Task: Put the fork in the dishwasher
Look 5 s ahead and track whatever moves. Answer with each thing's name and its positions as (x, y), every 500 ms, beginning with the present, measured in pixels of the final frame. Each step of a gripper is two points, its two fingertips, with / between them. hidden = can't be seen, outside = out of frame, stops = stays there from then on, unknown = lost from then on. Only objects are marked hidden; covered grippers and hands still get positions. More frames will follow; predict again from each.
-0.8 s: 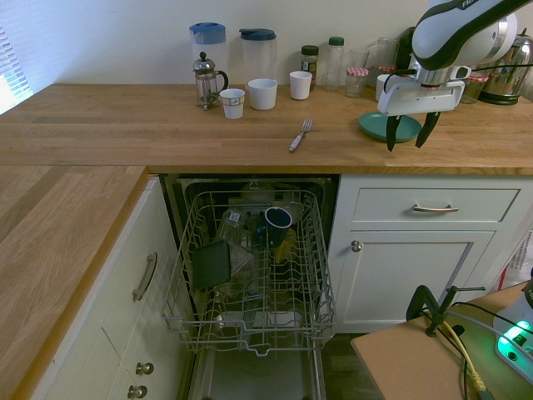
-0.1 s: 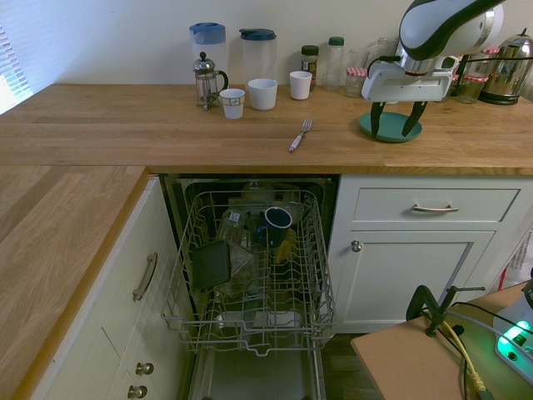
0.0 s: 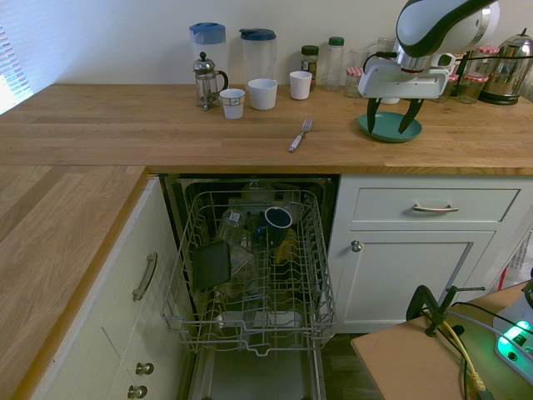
robot gripper: (371, 133)/(400, 133) (354, 119)/(384, 123) (327, 114)/(356, 118) (302, 116)/(331, 121) (293, 123)/(321, 127) (288, 132)/(315, 135) (287, 135)/(313, 139) (290, 137)/(308, 138) (297, 138)/(301, 138) (298, 138)/(301, 138) (306, 131)/(309, 132)

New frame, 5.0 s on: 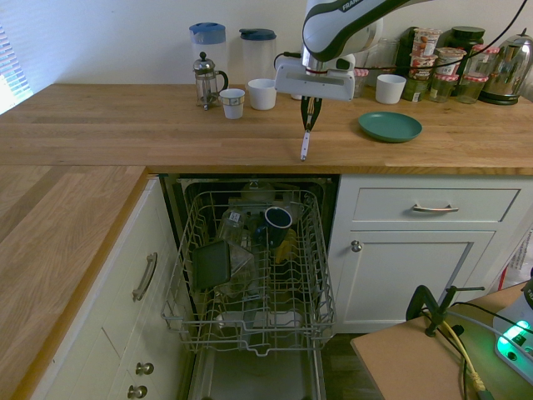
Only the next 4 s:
fork with white handle: (307, 135) (304, 158) (298, 190) (293, 225) (298, 270) (294, 277) (290, 283) (286, 289) (279, 294)
robot gripper: (306, 131)/(309, 132) (303, 153)/(306, 153) (296, 184)/(300, 185) (290, 217)/(294, 218) (296, 262)/(300, 262) (292, 267)/(296, 268) (288, 272)/(293, 273) (282, 275)/(291, 276) (267, 267)/(297, 270)

